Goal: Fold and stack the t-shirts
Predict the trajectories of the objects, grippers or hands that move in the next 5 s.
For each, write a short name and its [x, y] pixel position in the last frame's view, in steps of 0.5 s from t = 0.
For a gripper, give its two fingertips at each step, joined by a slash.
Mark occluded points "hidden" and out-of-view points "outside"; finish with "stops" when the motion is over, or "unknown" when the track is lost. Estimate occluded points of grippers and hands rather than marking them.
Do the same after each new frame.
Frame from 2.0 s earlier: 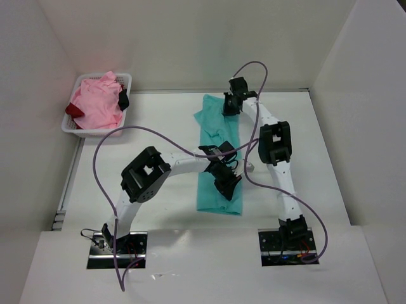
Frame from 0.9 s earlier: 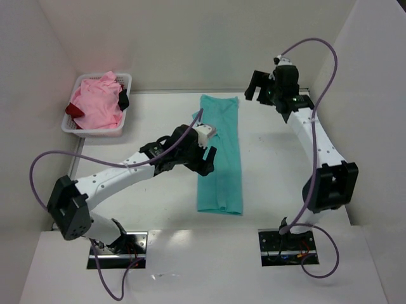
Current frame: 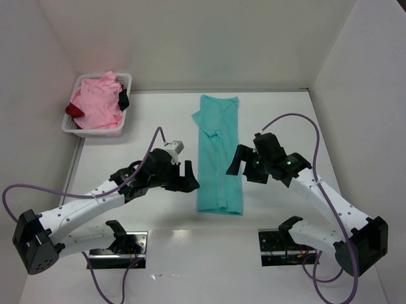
teal t-shirt: [219, 156] [219, 156] [219, 156] [219, 156] [219, 156] [219, 156] [219, 156] [218, 156] [217, 145] [215, 137] [214, 136]
robot's left gripper: [182, 183]/[199, 186] [187, 196]/[205, 197] [189, 203]/[207, 204] [191, 203]/[208, 202] [189, 208]/[205, 206] [193, 207]/[205, 205] [199, 207]/[202, 206] [200, 208]/[200, 208] [207, 189]/[207, 189] [197, 159]/[197, 159] [194, 149]/[194, 149]
robot's right gripper: [228, 172]/[247, 179] [234, 194]/[252, 202] [234, 203]/[251, 211] [233, 206]/[247, 213] [233, 206]/[243, 212] [232, 206]/[241, 211] [234, 207]/[238, 209] [235, 205]/[235, 205] [227, 184]/[227, 184] [237, 154]/[237, 154] [230, 145]/[230, 145]

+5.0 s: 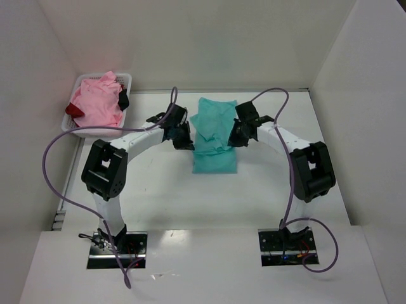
robot's left gripper: [194, 149]/[194, 149] [198, 141]/[198, 141] [187, 137]/[196, 134] [190, 148]/[199, 146] [212, 157]/[212, 157] [209, 162]/[209, 162] [208, 163]/[208, 163] [207, 158]/[207, 158] [201, 133]/[203, 132] [191, 130]/[193, 130] [200, 134]/[202, 134]
robot's right gripper: [230, 145]/[230, 145] [233, 143]/[233, 143] [228, 130]/[241, 136] [228, 131]/[239, 135] [233, 142]/[235, 142] [230, 150]/[231, 150] [228, 131]/[229, 131] [230, 121]/[234, 122] [231, 137]/[236, 139] [225, 132]/[229, 134] [223, 128]/[225, 129]

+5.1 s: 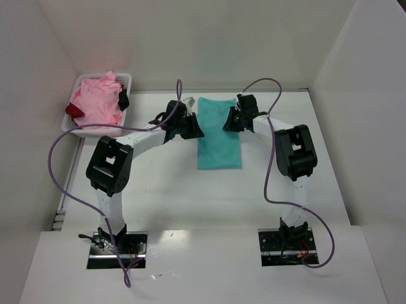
robot's left gripper: [202, 135]/[203, 135] [206, 133]/[206, 133] [194, 129]/[198, 128] [188, 129]/[202, 128] [196, 162]/[210, 162] [195, 167]/[207, 167] [197, 166]/[207, 166] [199, 166]/[205, 166] [202, 167]/[202, 167] [200, 169]/[200, 169] [199, 163]/[199, 163]
robot's right gripper: [223, 128]/[226, 129] [225, 121]/[229, 122] [235, 122]/[242, 124] [234, 142]/[252, 148] [233, 155]/[251, 160] [235, 159]/[245, 162] [231, 162]/[240, 165] [229, 162]/[240, 165] [234, 167]/[234, 167] [236, 169]/[236, 169] [234, 161]/[234, 161]

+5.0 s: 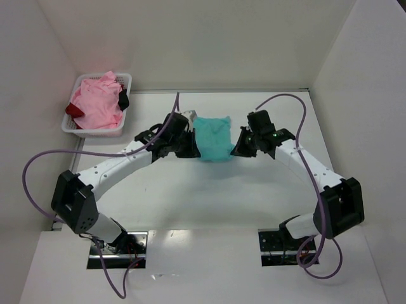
teal t-shirt: [212, 139] [208, 136] [205, 129] [207, 121] [206, 118] stops
robot's left gripper: [199, 155]/[199, 155] [191, 127]/[191, 127] [194, 120]/[194, 120] [191, 110]/[191, 110] [189, 104]/[194, 102] [175, 99]/[189, 98] [170, 97]/[188, 99] [178, 131]/[195, 129] [178, 130]/[193, 127] [182, 129]/[194, 126] [190, 128]/[191, 127]
robot's right gripper: [232, 154]/[232, 154] [224, 126]/[224, 126] [222, 121]/[222, 121] [222, 107]/[222, 107] [214, 104]/[226, 109] [216, 94]/[228, 98] [225, 96]/[240, 99] [226, 113]/[240, 116] [220, 121]/[234, 124] [219, 122]/[230, 124] [218, 126]/[219, 126]

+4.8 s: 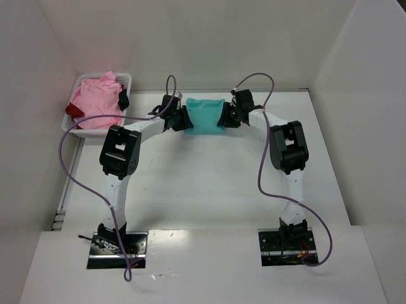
teal t-shirt: [205, 117] [204, 120] [203, 135] [200, 146] stops
robot's left gripper: [187, 128]/[193, 126] [190, 132]/[190, 132] [192, 142]/[192, 142] [181, 163]/[189, 162] [186, 130]/[197, 129] [196, 138]/[196, 138] [190, 129]/[190, 129] [182, 126]/[187, 125] [171, 116]/[183, 115] [171, 141]/[186, 139] [170, 145]/[186, 143]
robot's right gripper: [218, 125]/[224, 126] [218, 131]/[218, 131] [221, 142]/[221, 142] [212, 154]/[226, 156] [217, 126]/[219, 126] [211, 140]/[211, 140] [210, 134]/[210, 134] [210, 125]/[211, 125] [218, 114]/[225, 115] [217, 138]/[234, 140] [213, 144]/[229, 146]

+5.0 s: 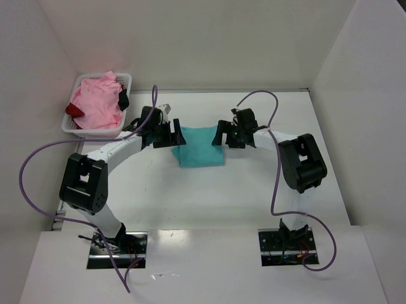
teal t-shirt: [200, 147] [200, 147] [200, 147] [200, 147] [201, 146] [206, 142] [229, 133] [251, 121] [272, 117] [278, 116] [278, 116]
robot's left gripper: [170, 145]/[186, 143] [171, 146]/[186, 144] [170, 149]/[186, 147] [173, 149]/[188, 146] [181, 147]/[187, 146] [188, 144]/[189, 144] [196, 135]/[210, 133] [188, 131]/[202, 129] [177, 134]/[192, 132] stops
robot's right gripper: [213, 143]/[229, 146] [208, 140]/[220, 143] [212, 142]/[219, 143] [215, 143]/[217, 143] [215, 142]/[218, 142] [219, 141]/[220, 141] [245, 132]/[246, 133] [271, 117]/[272, 117] [290, 118]/[291, 118] [285, 103]/[301, 109] [282, 127]/[294, 134]

